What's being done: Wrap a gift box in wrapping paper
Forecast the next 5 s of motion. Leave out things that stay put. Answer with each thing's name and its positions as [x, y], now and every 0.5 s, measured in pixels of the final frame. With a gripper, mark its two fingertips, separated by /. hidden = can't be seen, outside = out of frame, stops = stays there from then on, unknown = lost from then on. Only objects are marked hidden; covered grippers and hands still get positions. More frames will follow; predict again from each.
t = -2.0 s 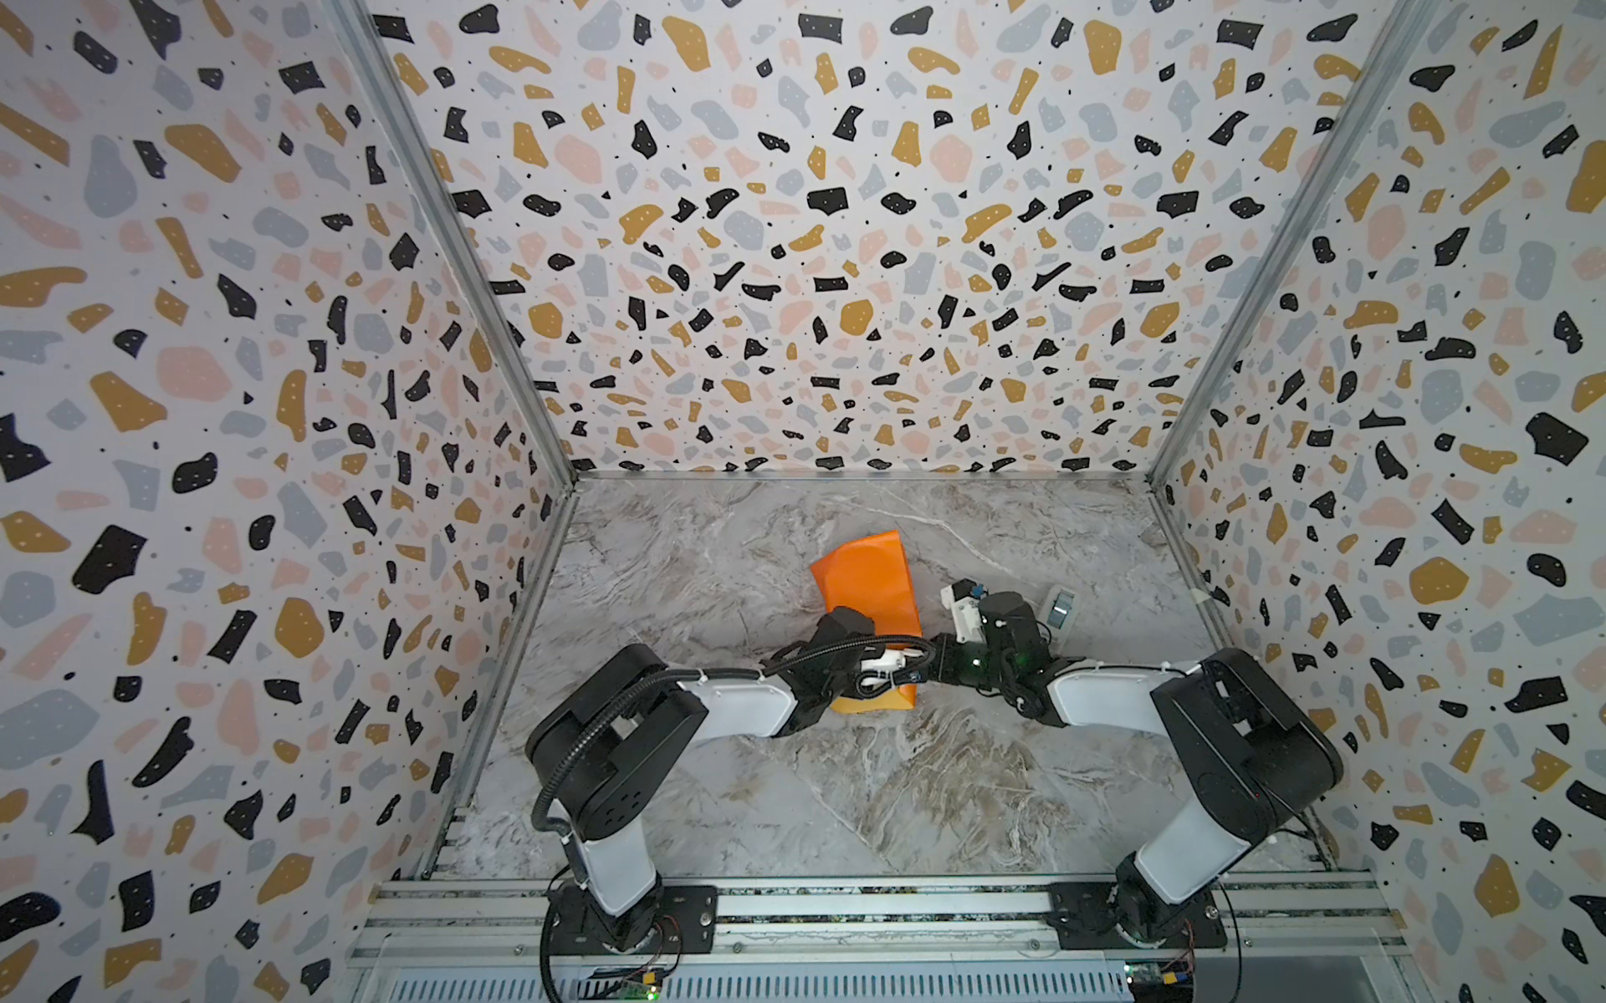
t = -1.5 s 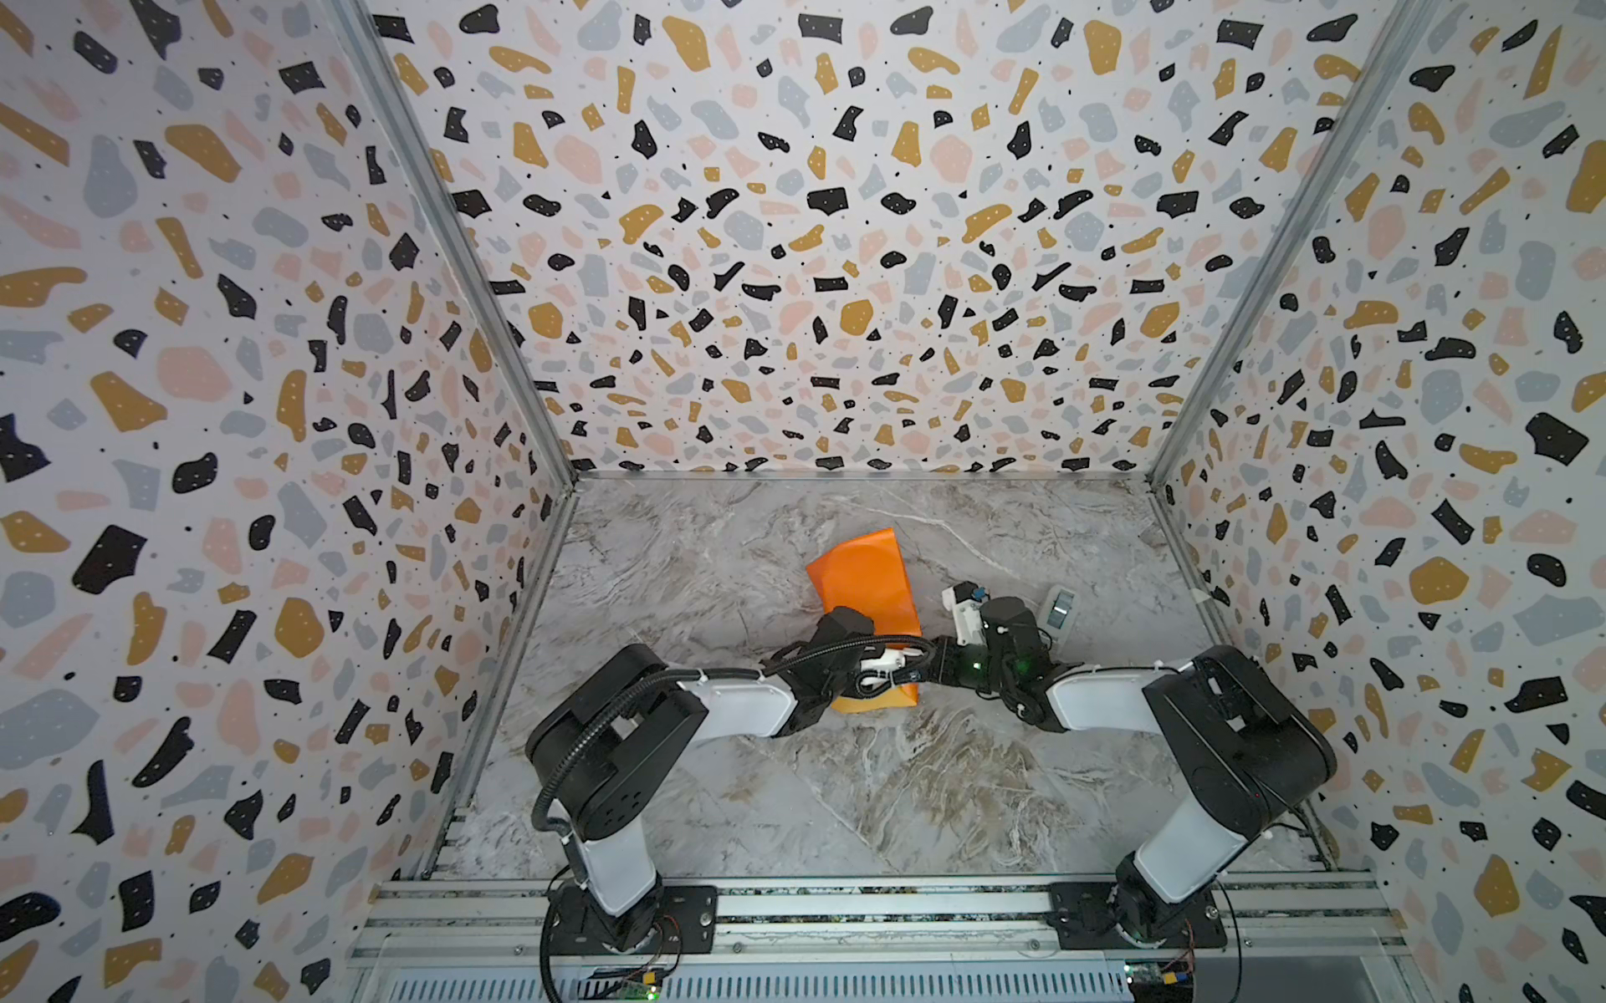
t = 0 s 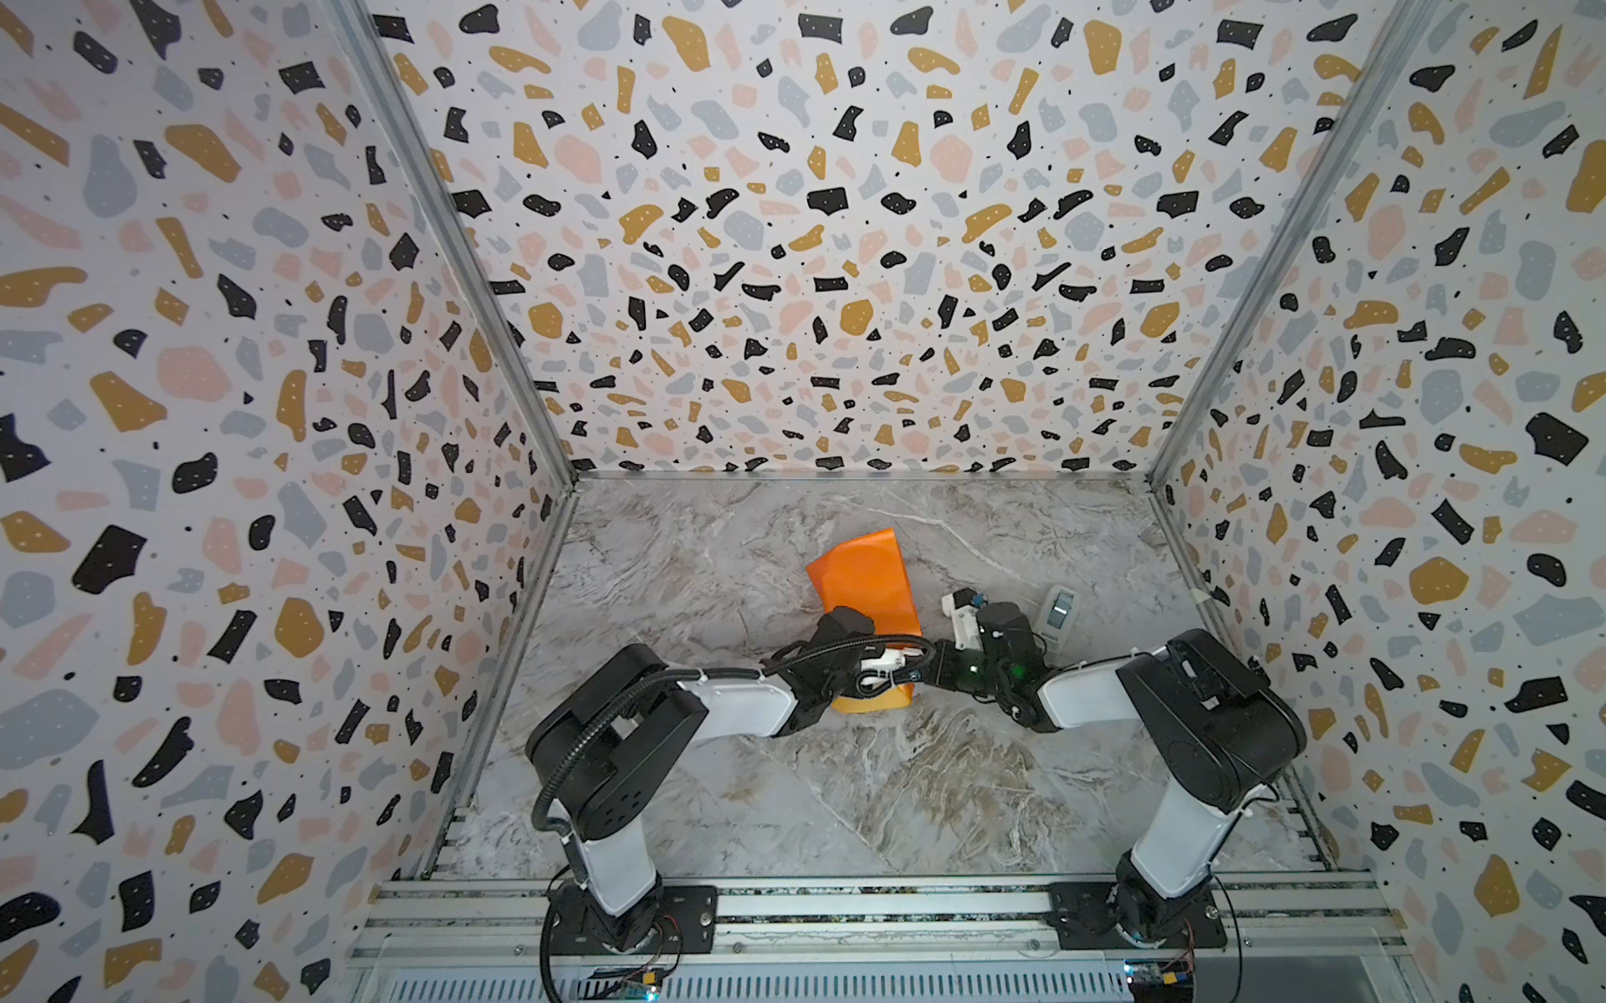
robot's right gripper: [907, 659]/[908, 659] [901, 661]/[902, 661] [900, 662]/[902, 663] [895, 666]/[899, 667] [894, 664]/[897, 666] [890, 660]/[893, 662] [890, 659]/[893, 660] [903, 655]/[907, 658] [893, 670]/[897, 672] [886, 684]/[889, 686] [900, 672]/[903, 673]

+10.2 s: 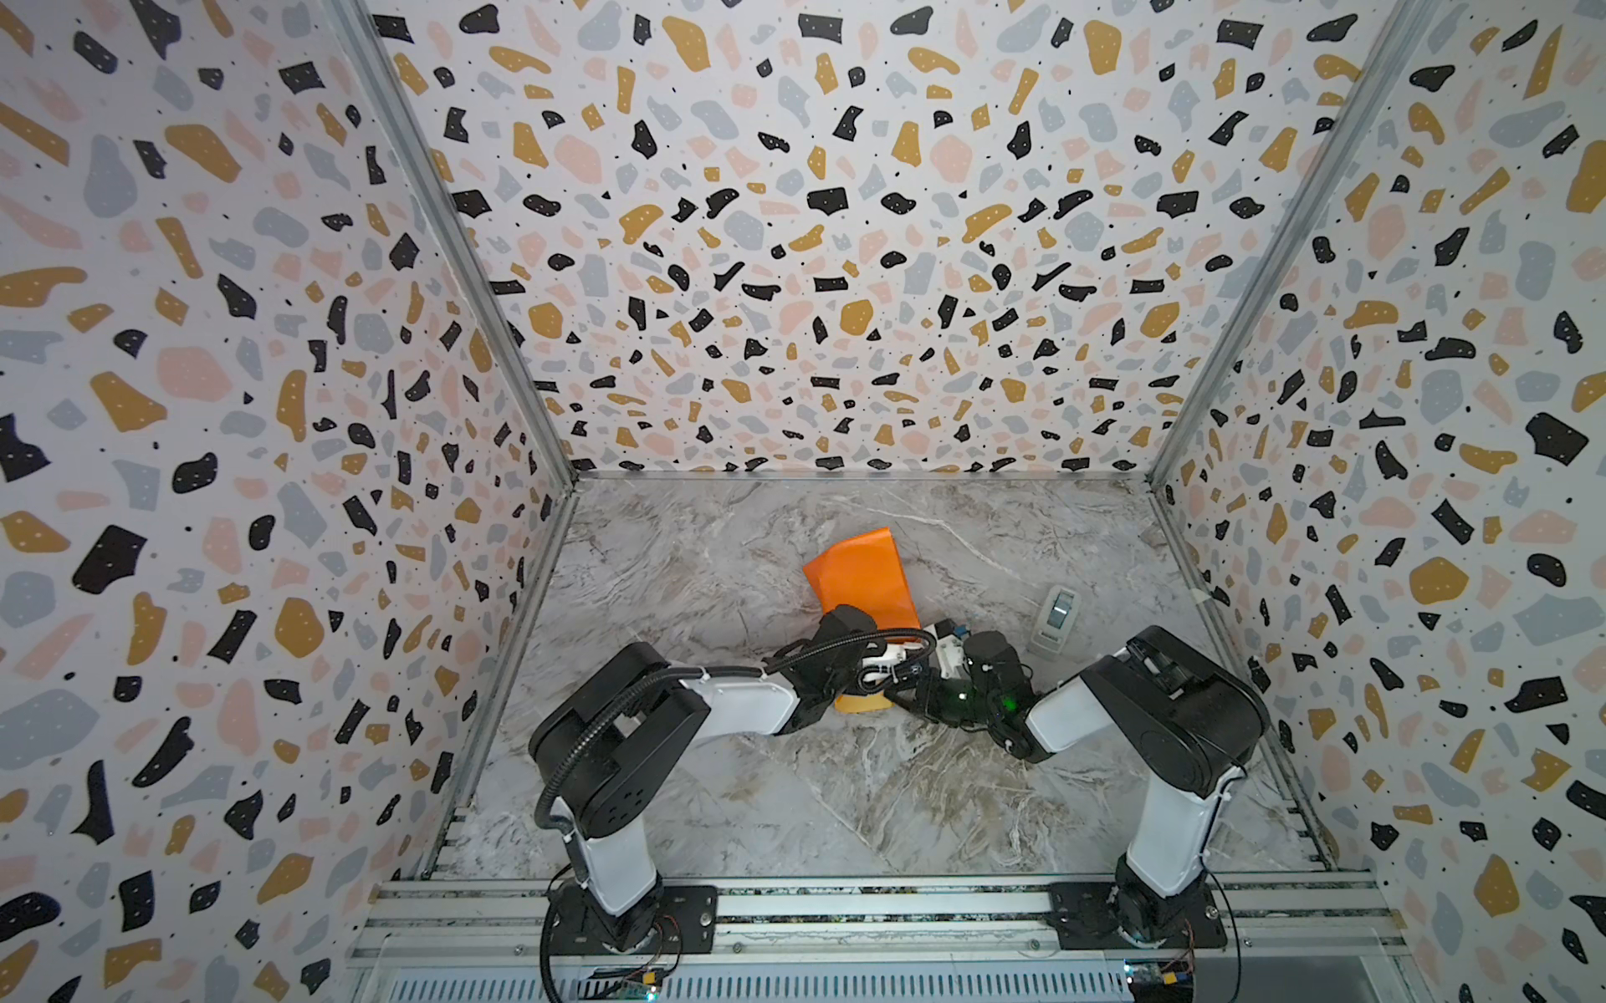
gift box in orange wrapping paper: [866, 619] [866, 619] [866, 619] [865, 619] [867, 625] [881, 649] stops
robot's left gripper: [869, 621]/[871, 657] [875, 618]/[880, 658] [844, 583]/[884, 621] [819, 598]/[856, 595] [831, 608]/[864, 604] [812, 618]/[850, 614] [781, 674]/[805, 673] [801, 689]/[815, 690] [795, 689]/[809, 692] [777, 680]/[813, 685] [808, 692]/[847, 707]
robot's right gripper: [885, 694]/[888, 695] [904, 672]/[907, 674] [942, 622]/[959, 630] [886, 600]/[911, 609] [884, 616]/[908, 624] [931, 632]/[965, 635] [872, 645]/[890, 635] [884, 654]/[899, 647] stops

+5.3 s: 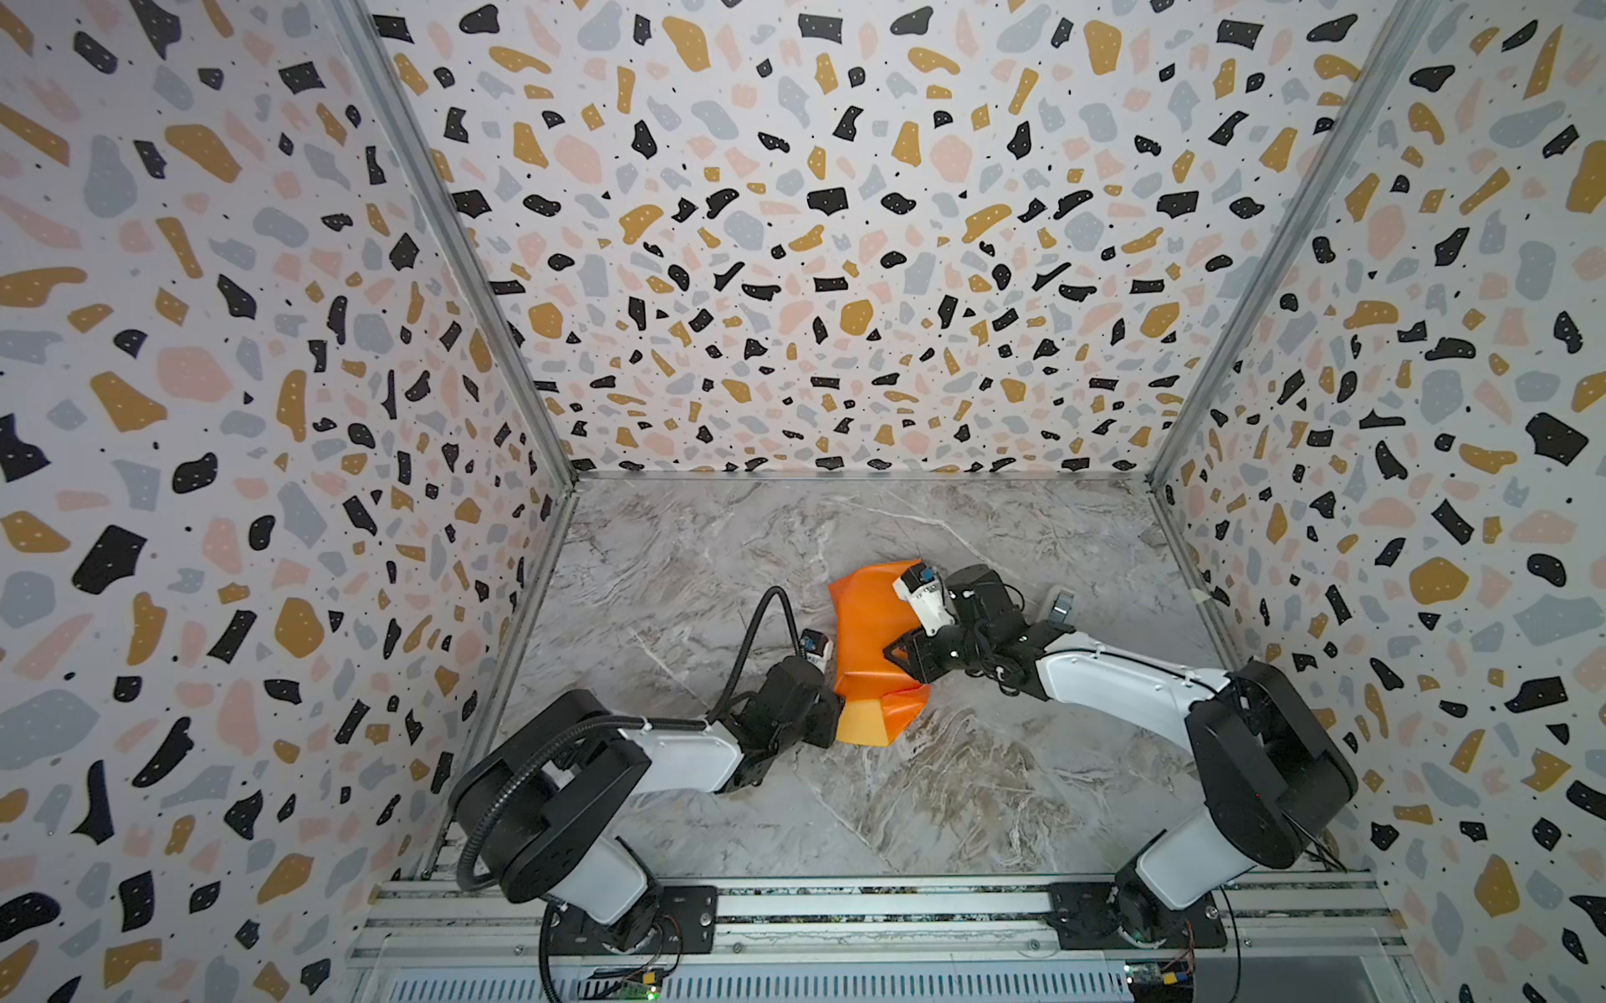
robot's left gripper: [815, 693]/[843, 701] [824, 690]/[843, 693] [823, 686]/[857, 692] [782, 669]/[811, 672] [798, 693]/[815, 696] [811, 695]/[826, 698] [816, 698]/[832, 702] [827, 695]/[842, 699] [835, 688]/[849, 691] stops

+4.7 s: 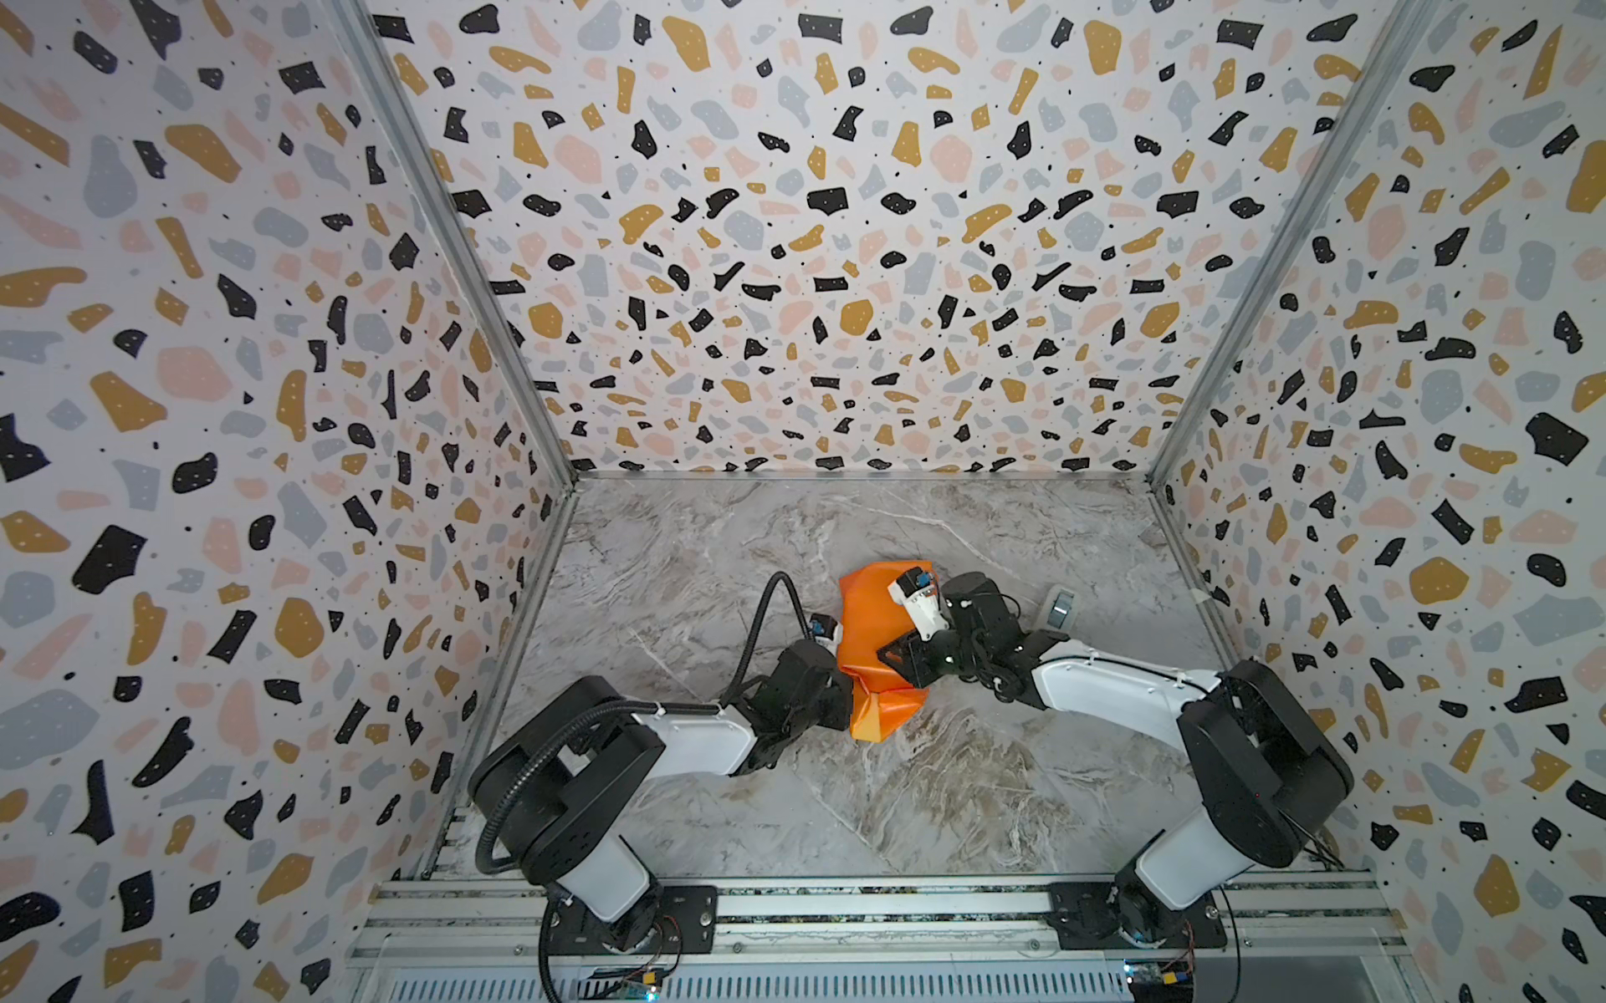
robot's left gripper: [840, 682]/[853, 685] [841, 683]/[851, 685] [843, 687]/[851, 689] [846, 692]/[853, 694] [849, 693]/[859, 695] [850, 692]/[862, 694] [852, 690]/[863, 693] [848, 697]/[860, 700] [854, 698]/[862, 699] [856, 706]/[863, 708] [848, 714]/[856, 716]

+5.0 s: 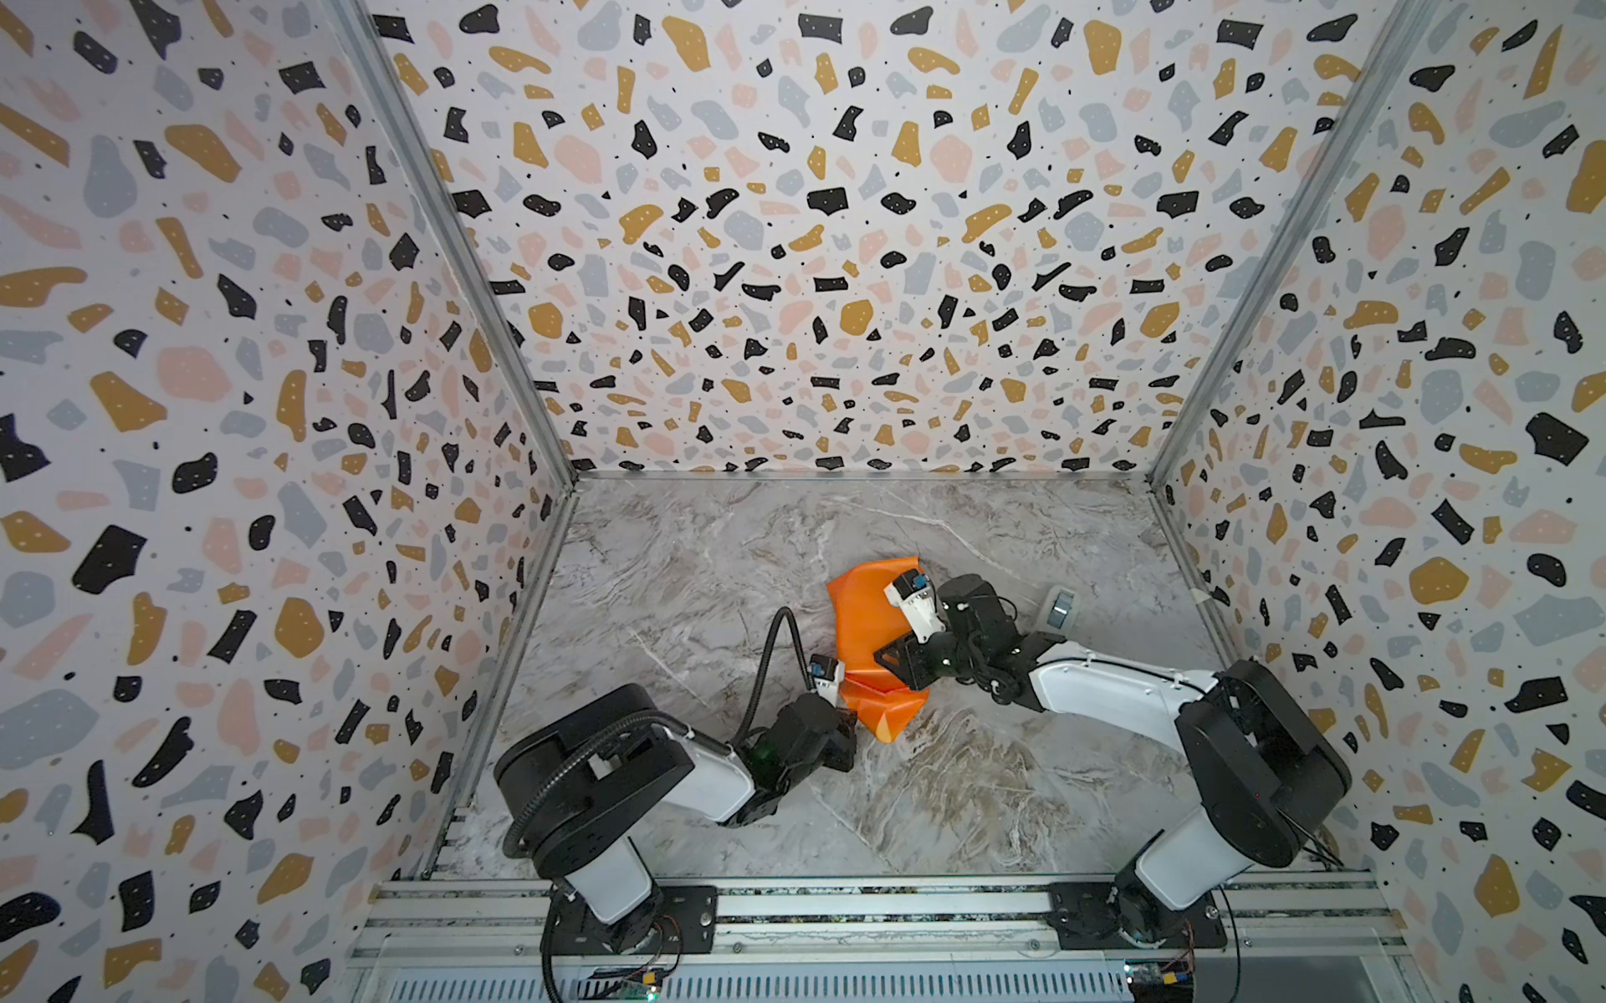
robot's left gripper: [848, 714]/[856, 716] [849, 715]/[854, 717] [855, 712]/[858, 714] [862, 714]/[864, 716] [868, 722]/[870, 724] [877, 730]/[878, 732] [883, 734]/[888, 740] [862, 685]/[871, 692] [868, 706]/[870, 707] [880, 689]/[884, 691] [861, 688]/[880, 699]

